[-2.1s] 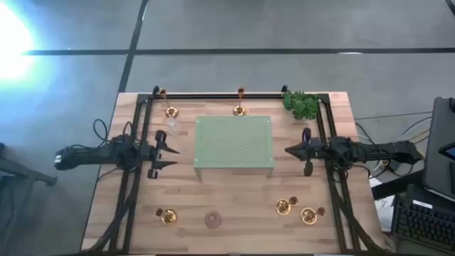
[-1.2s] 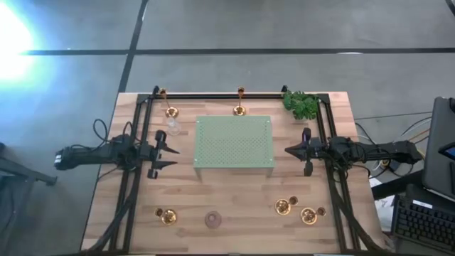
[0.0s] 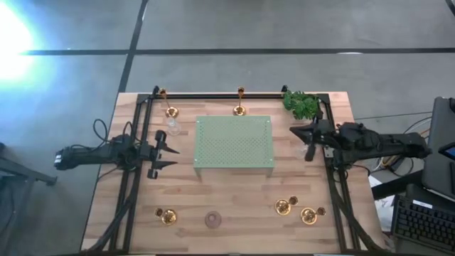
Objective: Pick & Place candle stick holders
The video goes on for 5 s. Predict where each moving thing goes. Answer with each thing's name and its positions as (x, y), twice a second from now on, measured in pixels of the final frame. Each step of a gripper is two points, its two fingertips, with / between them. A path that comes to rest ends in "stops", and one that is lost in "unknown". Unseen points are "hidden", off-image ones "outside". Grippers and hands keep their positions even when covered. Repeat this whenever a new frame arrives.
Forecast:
gold candlestick holder: (286, 206) (286, 206) (286, 206) (286, 206) (286, 206) (286, 206) (286, 206) (286, 206) (287, 204) (284, 187) (277, 157)
robot's right gripper: (289, 129)/(289, 129) (274, 130)/(274, 130) (284, 158)/(284, 158) (298, 180)/(298, 180) (304, 199)/(304, 199) (299, 210)/(299, 209) (291, 210)/(295, 202) (287, 205)/(290, 199) (287, 201)/(287, 200) (286, 189)/(286, 189) (282, 144)/(282, 144)

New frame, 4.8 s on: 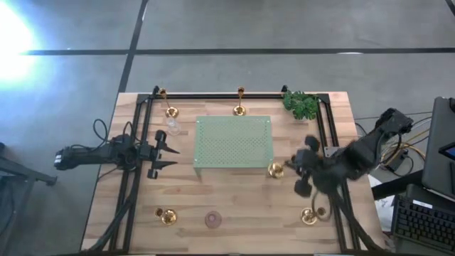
gold candlestick holder: (280, 168) (272, 140) (263, 119) (260, 116) (256, 117) (253, 115) (251, 113) (250, 114) stops
robot's right gripper: (285, 162)/(285, 162) (274, 129)/(274, 129) (263, 114)/(263, 113) (260, 111)/(260, 111) (256, 110)/(256, 110) (248, 109)/(248, 109) stops

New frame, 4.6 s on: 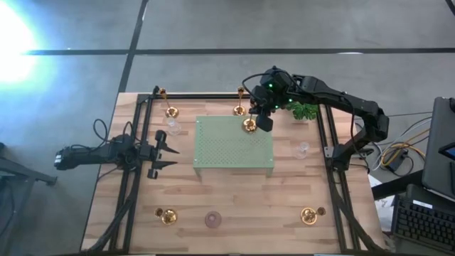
robot's right gripper: (250, 113)/(250, 113) (248, 112)/(248, 112) (247, 111)/(247, 111) (246, 112)/(247, 110) (246, 116)/(248, 106) (278, 117)/(282, 107) (308, 151)/(310, 144) (326, 193)/(328, 187) (332, 217)/(335, 210) (327, 224)/(331, 218) (316, 222)/(323, 214)

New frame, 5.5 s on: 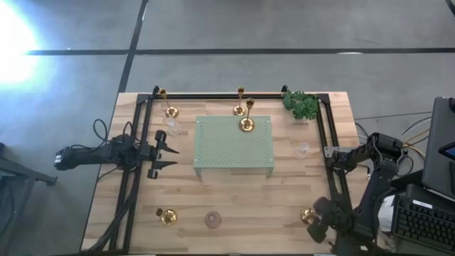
gold candlestick holder: (312, 215) (312, 213) (301, 205) (290, 153) (281, 128) (271, 120) (266, 120) (266, 122) (266, 124) (266, 125) (263, 127)
robot's right gripper: (313, 216)/(318, 210) (313, 212)/(315, 210) (304, 201)/(305, 199) (293, 150)/(294, 148) (284, 125)/(285, 123) (272, 118)/(273, 115) (268, 119)/(269, 117) (266, 121)/(267, 118) (267, 124)/(268, 121) stops

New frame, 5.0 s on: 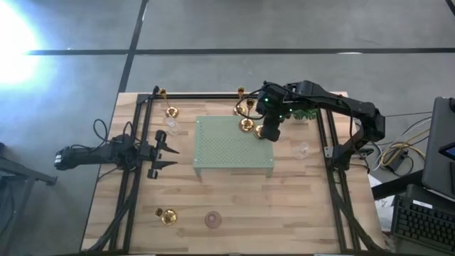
robot's right gripper: (264, 124)/(265, 122) (265, 123)/(266, 121) (262, 125)/(264, 118) (266, 126)/(271, 115) (293, 124)/(298, 115) (307, 146)/(311, 139) (302, 155)/(305, 149) (301, 156)/(304, 151) (302, 155)/(306, 152) (302, 161)/(305, 160) (300, 162)/(308, 160)

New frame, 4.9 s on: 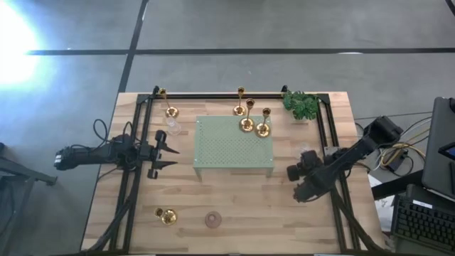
clear glass candle holder: (302, 150) (302, 150) (302, 150) (301, 147) (301, 145) (301, 145) (301, 144) (301, 144) (301, 143) (301, 140) (301, 139)
robot's right gripper: (301, 162)/(307, 160) (293, 162)/(305, 160) (293, 157)/(304, 156) (295, 149)/(305, 148) (299, 145)/(302, 145) (296, 148)/(299, 148) (291, 149)/(302, 148) (292, 140)/(305, 140) (295, 136)/(305, 136) (298, 135)/(302, 135) (300, 133)/(304, 132)

